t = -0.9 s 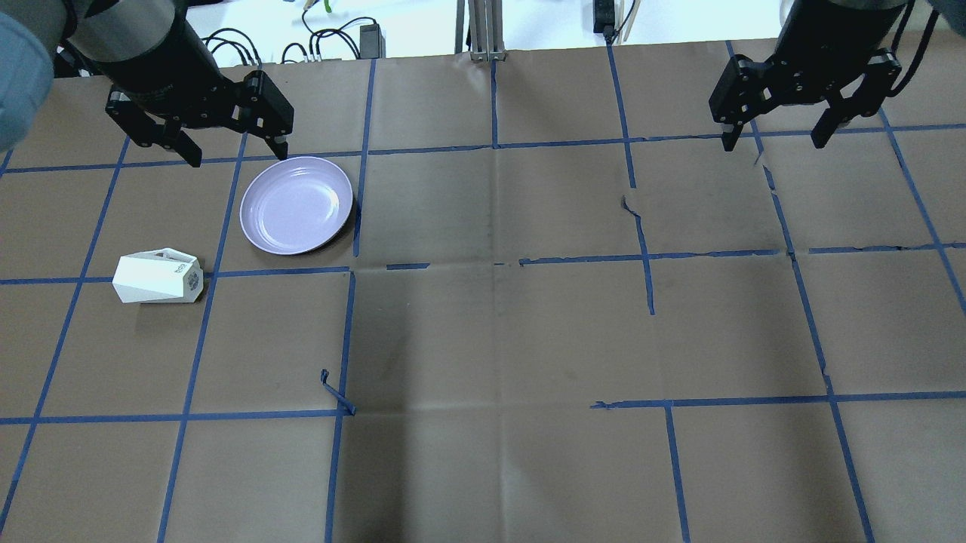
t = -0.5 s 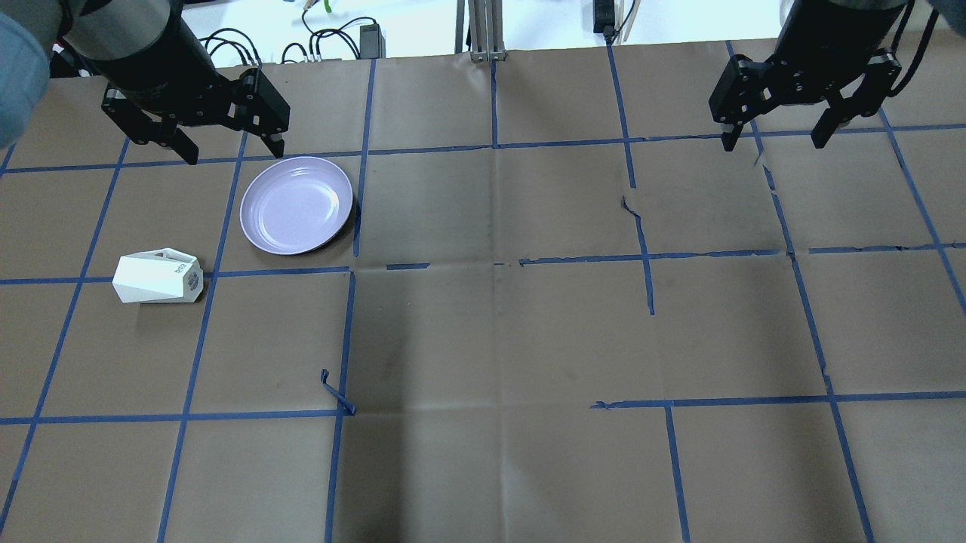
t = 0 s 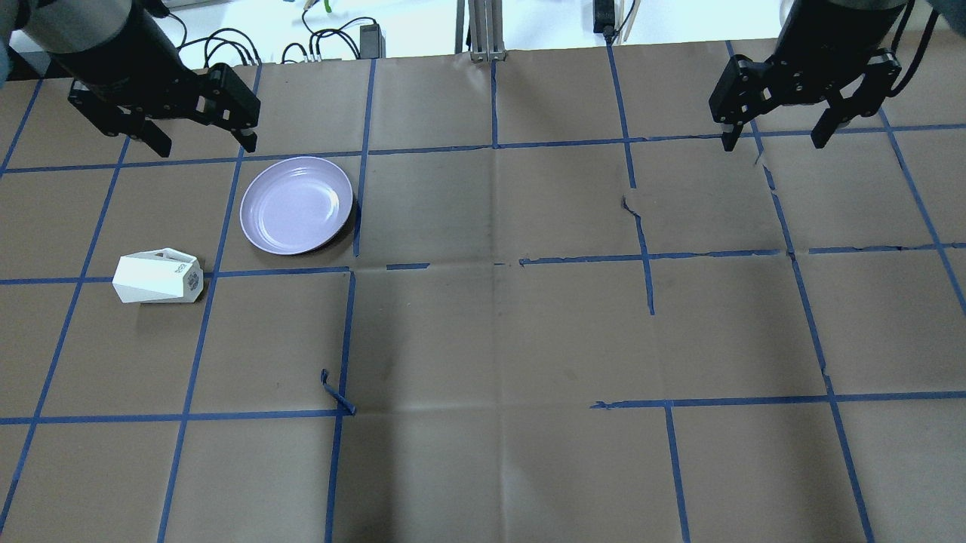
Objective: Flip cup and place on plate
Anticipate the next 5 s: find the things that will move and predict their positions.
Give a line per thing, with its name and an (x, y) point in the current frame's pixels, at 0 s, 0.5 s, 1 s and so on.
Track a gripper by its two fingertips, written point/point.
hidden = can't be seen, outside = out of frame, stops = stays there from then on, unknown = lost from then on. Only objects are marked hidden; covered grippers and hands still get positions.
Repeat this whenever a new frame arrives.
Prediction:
robot's left gripper: (135, 159)/(214, 155) (31, 204)/(106, 210) outside/(2, 266) outside outside outside (28, 251)/(44, 254) (83, 260)/(86, 253) (127, 262)/(126, 254) (144, 272)/(143, 265) (138, 259)/(138, 258)

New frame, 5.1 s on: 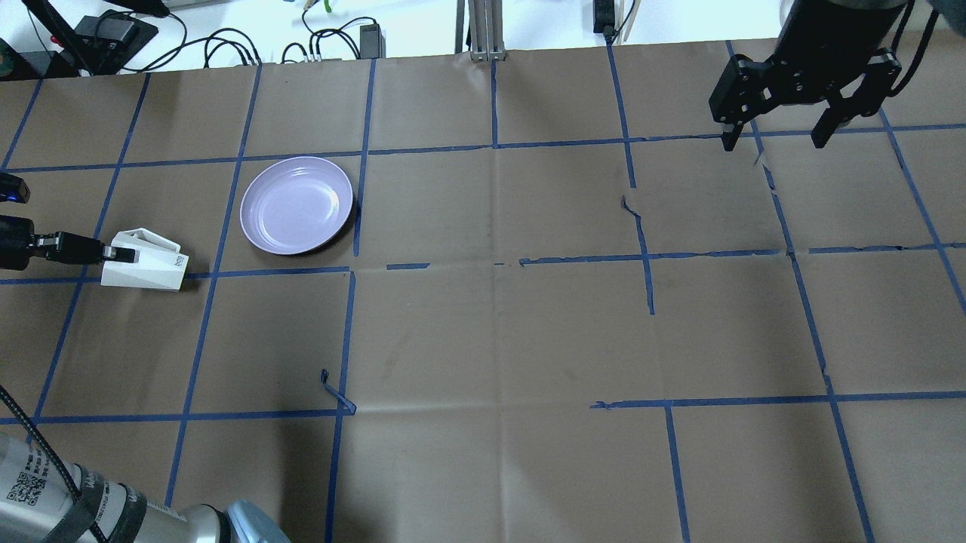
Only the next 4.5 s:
white faceted cup: (143, 261) (139, 222) (195, 185) (235, 186) (269, 194) (284, 211) (284, 212) (284, 207) stops
robot's left gripper: (134, 255)/(134, 254) (132, 215)/(132, 214) (198, 175)/(200, 174) (265, 168)/(267, 169) (290, 186)/(292, 186) (302, 202)/(304, 203) (286, 195)/(315, 205) (262, 175)/(313, 188) (243, 164)/(308, 166) (234, 159)/(306, 163)

